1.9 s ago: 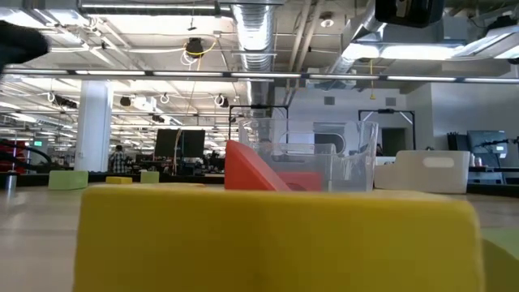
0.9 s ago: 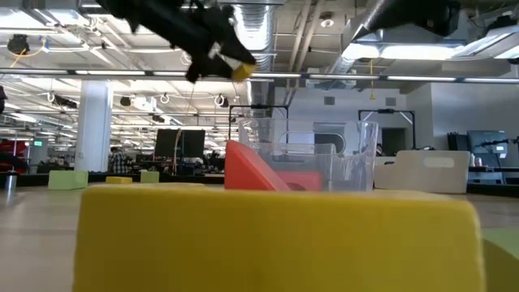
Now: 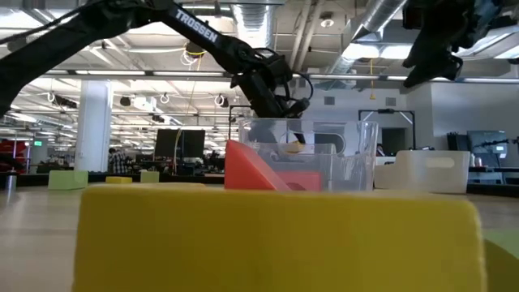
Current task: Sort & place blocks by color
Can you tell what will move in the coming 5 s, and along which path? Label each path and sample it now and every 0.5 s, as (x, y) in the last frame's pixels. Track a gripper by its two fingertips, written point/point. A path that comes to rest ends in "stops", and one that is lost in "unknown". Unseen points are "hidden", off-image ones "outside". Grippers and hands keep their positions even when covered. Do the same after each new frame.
robot's left gripper: (284, 153)/(302, 144) (274, 152)/(299, 141) (256, 105)/(276, 97) (222, 88)/(238, 80) (204, 76)/(218, 48) (172, 101)/(180, 67) (164, 103)/(169, 69) stops
robot's right gripper: (404, 67)/(405, 87) (412, 64)/(410, 86) (385, 43)/(387, 69) (370, 31)/(373, 61) (361, 49)/(365, 78) (364, 85)/(376, 110) (499, 125)/outside outside outside outside outside

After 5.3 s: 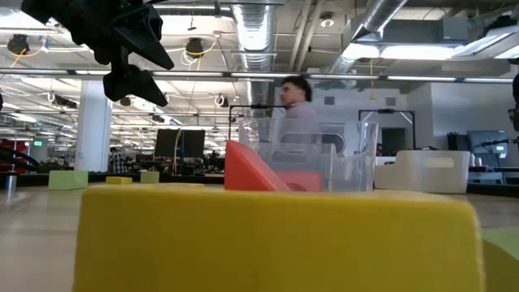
yellow block: hidden (457, 103) (427, 101) (397, 113) (378, 136) (326, 138) (306, 142) hidden hidden hidden hidden
robot's left gripper: (166, 104)/(171, 71) (168, 105)/(175, 73) (183, 89)/(190, 53) (187, 85)/(195, 51) (172, 66)/(182, 35) (170, 67)/(181, 38) (170, 67)/(181, 39) (168, 70)/(179, 41) (185, 89)/(189, 57) (73, 136)/(34, 93) outside
robot's right gripper: outside (499, 116)/outside (407, 98)/(419, 103) (396, 118)/(406, 120) (379, 142)/(389, 144) (311, 135)/(319, 139) (293, 145)/(302, 149) (292, 141)/(309, 149) (309, 75)/(323, 90) (381, 42)/(393, 70) (400, 53)/(410, 80)

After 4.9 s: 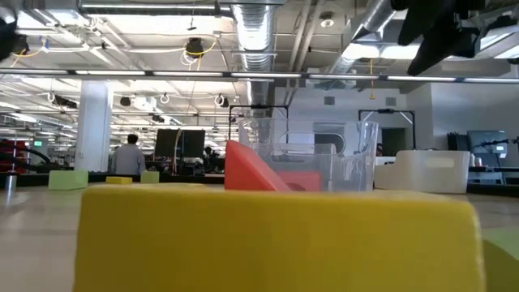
flat red block: hidden hidden hidden hidden hidden (242, 22) (290, 48) (330, 83) (320, 94) (308, 92) (303, 106)
robot's left gripper: outside outside outside outside outside (224, 30)/(228, 20) (288, 52)/(291, 43) (341, 74)/(345, 64) (305, 99)/(309, 94) (298, 92)/(300, 86) (301, 95)/(304, 88)
robot's right gripper: (403, 49)/(413, 78) (399, 54)/(407, 81) (409, 51)/(414, 80) (424, 43)/(425, 76) (431, 35)/(433, 71) (380, 13)/(391, 50) (369, 2)/(382, 41) outside/(387, 33) outside/(389, 32) (379, 14)/(391, 46) (380, 14)/(392, 47)

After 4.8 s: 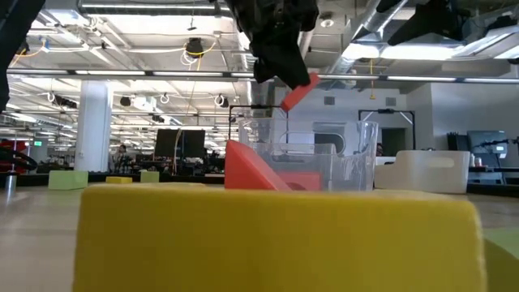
flat red block: (300, 92) (307, 126) (314, 161) (319, 189) stops
robot's left gripper: (301, 92)/(303, 87) (292, 102)/(298, 90) (235, 58)/(240, 48) (189, 73)/(197, 60) (186, 77)/(193, 66) (186, 78)/(193, 67) (186, 78)/(192, 67) (190, 76)/(197, 64) (189, 76)/(197, 64) (177, 36)/(185, 23) (164, 60)/(171, 41)
robot's right gripper: (380, 14)/(392, 47) (381, 14)/(392, 46) (414, 15)/(422, 53) (513, 102)/outside outside outside outside outside outside outside outside

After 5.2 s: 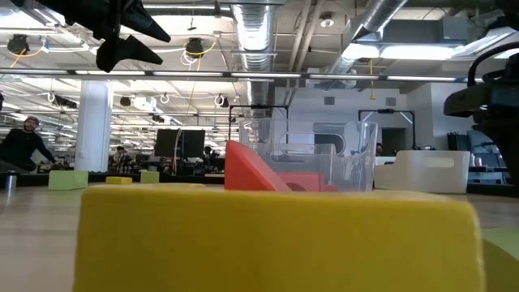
red rectangular block: hidden hidden (516, 165) (456, 118) (377, 86) (317, 57) (307, 58) (305, 117) hidden hidden hidden
robot's left gripper: (163, 62)/(170, 43) (163, 62)/(170, 43) (163, 62)/(169, 43) (165, 59)/(171, 38) (171, 50)/(178, 29) (191, 38)/(195, 12) (192, 35)/(194, 7) (189, 41)/(192, 13) (184, 50)/(187, 22) (66, 141)/(87, 133) (52, 165)/(77, 169)
robot's right gripper: outside outside outside (438, 118)/(455, 125) (370, 91)/(383, 103) (307, 52)/(316, 69) (300, 37)/(307, 55) (291, 113)/(306, 130) (293, 77)/(314, 107) (322, 2)/(332, 49) (329, 20)/(340, 63)

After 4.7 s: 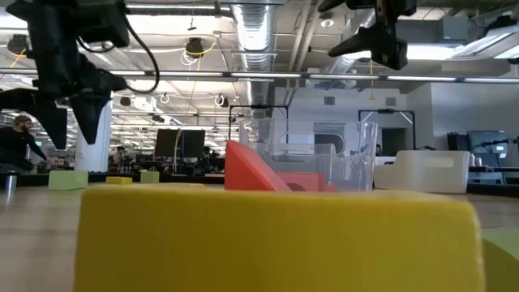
light green block: (68, 180) (72, 180) (75, 180) (143, 168) (254, 148) (365, 127) (391, 128) (397, 134) (401, 139) hidden hidden
robot's left gripper: (63, 149)/(90, 145) (60, 177)/(84, 181) (63, 188)/(81, 193) (153, 161)/(157, 159) (297, 75)/(300, 70) (379, 112)/(382, 108) (392, 136)/(395, 132) (405, 132)/(410, 127) (403, 133)/(416, 123) (392, 140)/(407, 129) (353, 128)/(368, 120)
robot's right gripper: (322, 14)/(333, 58) (338, 18)/(348, 63) (355, 10)/(361, 58) (366, 8)/(371, 56) outside outside outside outside outside outside outside

